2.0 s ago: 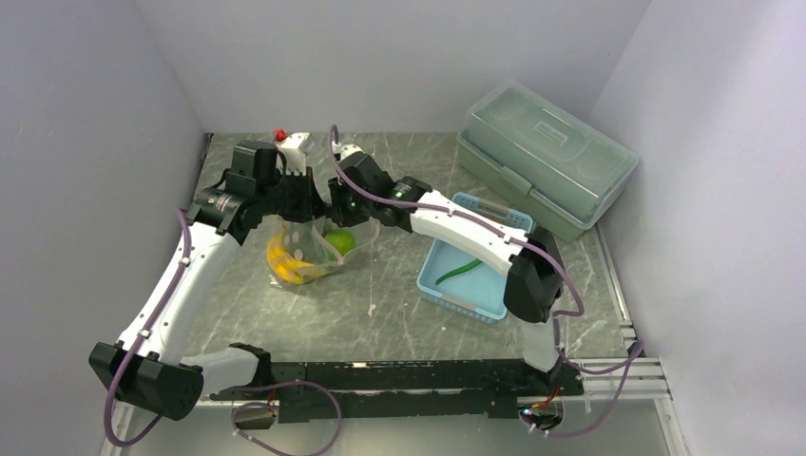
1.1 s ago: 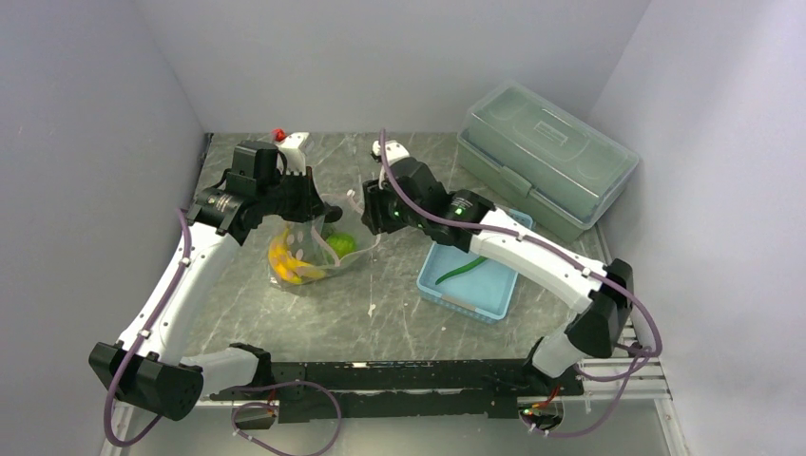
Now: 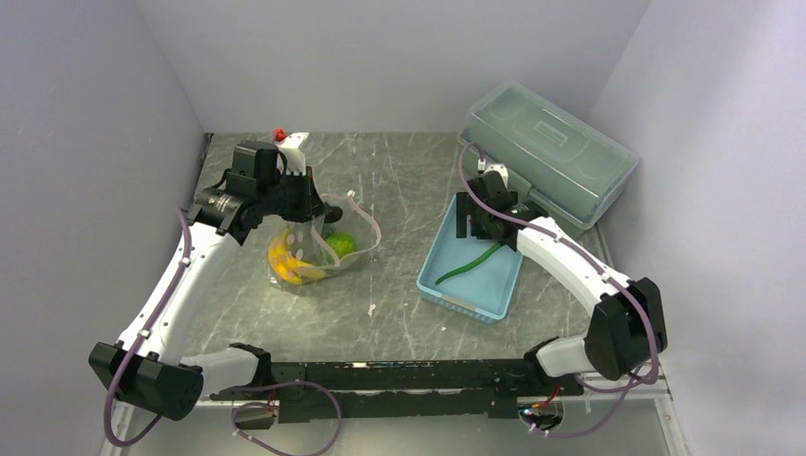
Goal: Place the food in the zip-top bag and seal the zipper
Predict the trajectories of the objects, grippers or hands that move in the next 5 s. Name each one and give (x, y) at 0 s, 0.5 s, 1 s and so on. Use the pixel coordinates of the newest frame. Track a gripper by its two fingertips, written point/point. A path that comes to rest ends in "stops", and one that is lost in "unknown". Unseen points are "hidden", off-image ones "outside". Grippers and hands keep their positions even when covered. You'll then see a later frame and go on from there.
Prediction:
red-orange mango: hidden (489, 231) (489, 231) (483, 227) (476, 220) (469, 213) (438, 215) (399, 220) (360, 224) (342, 230) (329, 237)
robot's right gripper: (465, 229)/(499, 228) (474, 229)/(508, 229) (475, 225)/(508, 225) (466, 231)/(494, 230) (467, 235)/(483, 235) (468, 222)/(485, 221) (426, 218)/(442, 212) (383, 231)/(397, 220) (358, 234)/(371, 222) (346, 237)/(358, 226) (333, 251)/(345, 240)

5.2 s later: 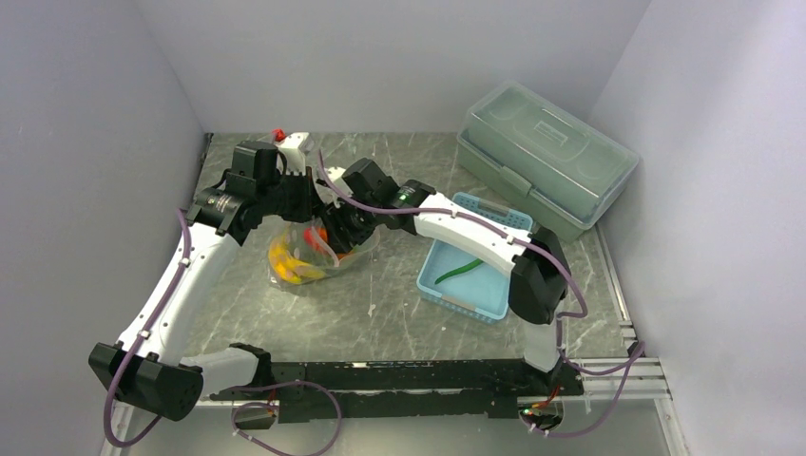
red-orange mango: (324, 241) (309, 254) stops
robot's right gripper: (329, 252)/(341, 242) (325, 247)/(346, 229) (351, 235)/(375, 217) (412, 228)/(440, 219) (458, 228)/(485, 229) (468, 240)/(492, 244) (476, 250)/(500, 256) (485, 246)/(504, 255) (491, 247)/(498, 250) (495, 248)/(496, 248) (500, 229)/(500, 229)

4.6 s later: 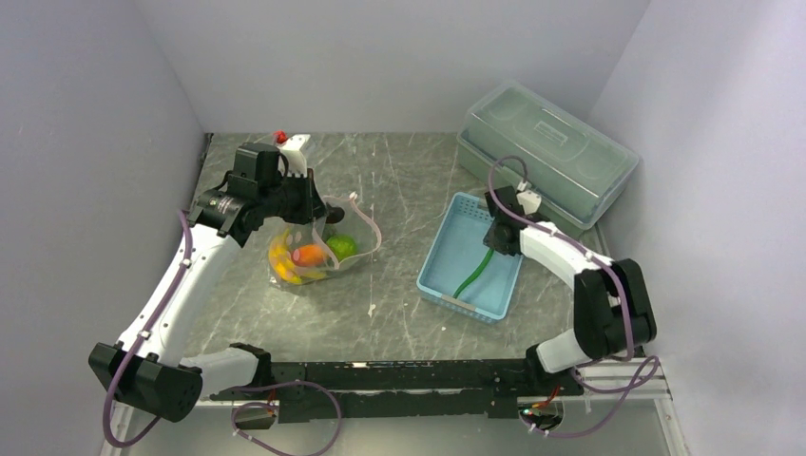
long green chili pepper: (479, 270) (478, 258) (460, 241) (429, 220) (401, 214) (374, 213) (347, 212) (342, 210) (338, 214) (334, 222) (330, 229)
robot's right gripper: (496, 245)/(497, 245) (500, 226)/(500, 226) (484, 206)/(484, 206) (452, 181)/(452, 182) (422, 170)/(423, 171) (390, 174)/(390, 174) (364, 182)/(365, 182) (357, 184)/(358, 184) (348, 192)/(348, 192) (340, 200)/(341, 200) (330, 210)/(346, 209)

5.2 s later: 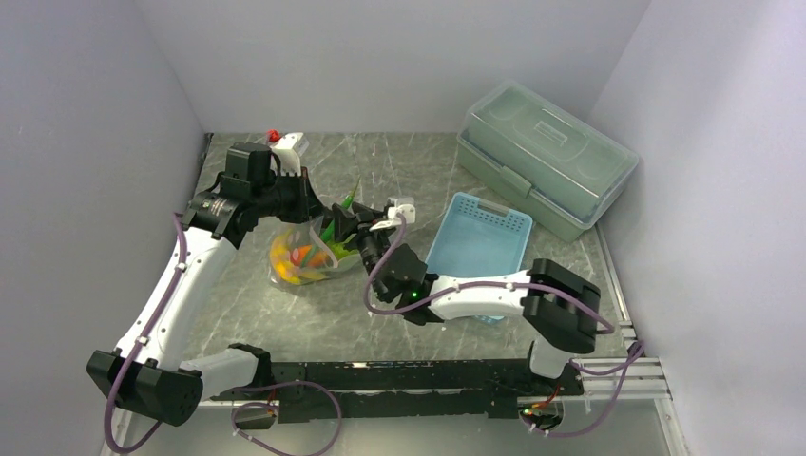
long green chili pepper: (330, 229) (330, 229) (330, 229) (330, 229) (329, 231) (332, 231) (340, 223) (345, 212) (337, 222) (329, 232) (320, 237)
robot's right gripper: (333, 205)/(351, 203) (342, 205)/(361, 198) (354, 180)/(372, 171) (349, 192)/(362, 185) (344, 205)/(351, 201) (348, 208)/(350, 207) (367, 202)/(369, 201) (363, 201)/(366, 200) (342, 217)/(346, 216) (333, 225)/(336, 224) (319, 232)/(322, 231)

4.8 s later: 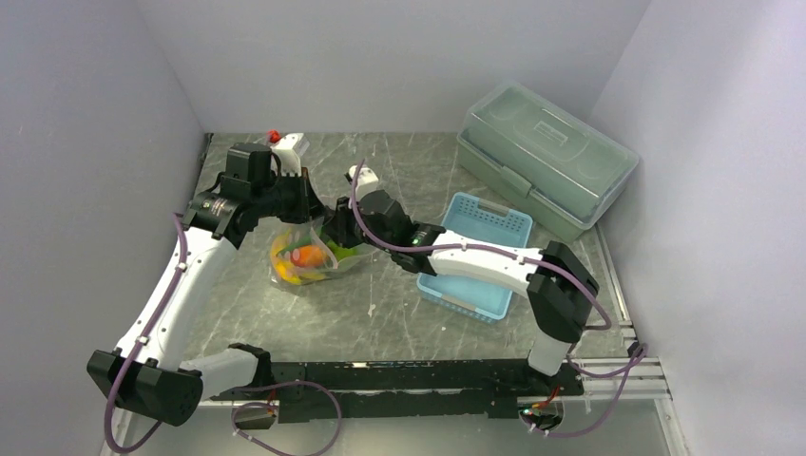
clear zip-top bag: (320, 247) (320, 248) (320, 247) (321, 246) (328, 247) (340, 265) (348, 282) (351, 293) stops
red-orange mango: (309, 256) (306, 256) (305, 256) (305, 256) (310, 258) (325, 271) (334, 284) (336, 295) (335, 296) (331, 293) (330, 290)
long green chili pepper: (324, 236) (316, 239) (314, 241) (312, 242) (317, 242) (335, 257) (346, 274) (349, 286) (349, 287) (346, 284) (343, 279)
round bumpy green fruit: (340, 247) (341, 248) (341, 249) (341, 249) (346, 256) (357, 277) (363, 298) (363, 310) (361, 312) (357, 310) (353, 308)
yellow bananas: (287, 261) (287, 261) (287, 261) (287, 261) (292, 262) (309, 271) (319, 281) (322, 288) (324, 291) (326, 290) (332, 294)
dark purple plum: (330, 218) (330, 218) (331, 218) (331, 218) (337, 224) (353, 245) (363, 266) (366, 281) (367, 283) (368, 280) (364, 270)
robot's left gripper: (326, 210)/(326, 210) (326, 210)/(326, 210) (326, 210)/(326, 210) (326, 210)/(326, 210) (332, 214)/(332, 214) (349, 228)/(349, 228) (357, 257)/(357, 257) (358, 275)/(358, 275) (359, 279)/(359, 279) (358, 279)/(359, 279) (336, 251)/(347, 260)
robot's right gripper: (324, 229)/(327, 228) (316, 235)/(319, 234) (318, 227)/(331, 222) (348, 213)/(364, 206) (379, 222)/(400, 206) (401, 259)/(418, 232) (409, 290)/(416, 258) (393, 299)/(391, 268) (381, 293)/(378, 275) (382, 285)/(382, 281) (377, 265)/(376, 261)

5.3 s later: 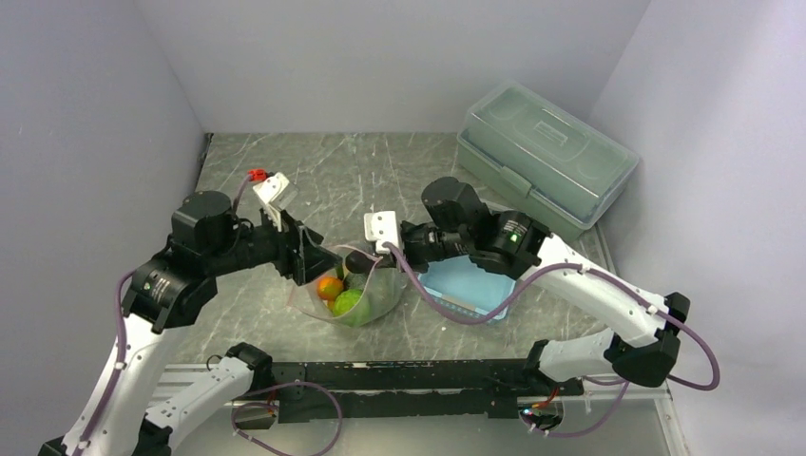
clear zip-top bag: (350, 287) (353, 303) (363, 315) (363, 306) (362, 306) (362, 310) (364, 313) (365, 315) (361, 312) stops
red-orange mango: (330, 288) (332, 306) (337, 313) hidden hidden hidden hidden hidden (337, 303) (332, 300) (329, 301)
long green chili pepper: (340, 273) (343, 288) (350, 292) hidden hidden hidden hidden hidden hidden hidden hidden
round bumpy green fruit: (350, 306) (354, 324) (355, 332) (341, 314) (336, 310) (334, 312) (338, 316) stops
yellow bananas: (339, 299) (349, 319) (378, 329) (377, 319) (374, 320) (372, 325) (377, 325) (379, 327) (378, 322) (372, 317) (369, 319)
dark purple plum: (359, 262) (356, 273) (360, 281) hidden hidden hidden hidden hidden (369, 281) stops
gray-green netted melon: (377, 288) (384, 306) (390, 326) (379, 319) (374, 321) (372, 327) (377, 328) (381, 330) (381, 323) (377, 320) (374, 323)
robot's left gripper: (324, 238)/(342, 257) (333, 227)/(346, 260) (349, 223)/(356, 258) (357, 238)/(360, 267) (359, 243)/(362, 269) (360, 241)/(361, 272) (364, 245)/(362, 278) (363, 259)/(358, 289) (359, 265)/(359, 282) (357, 269)/(357, 273) (358, 273)/(358, 273)
robot's right gripper: (375, 264)/(375, 261) (374, 272)/(374, 269) (378, 279)/(378, 276) (369, 270)/(370, 267) (364, 270)/(365, 267) (365, 278)/(365, 275) (367, 280)/(368, 278) (366, 271)/(367, 268) (366, 269)/(367, 266) stops

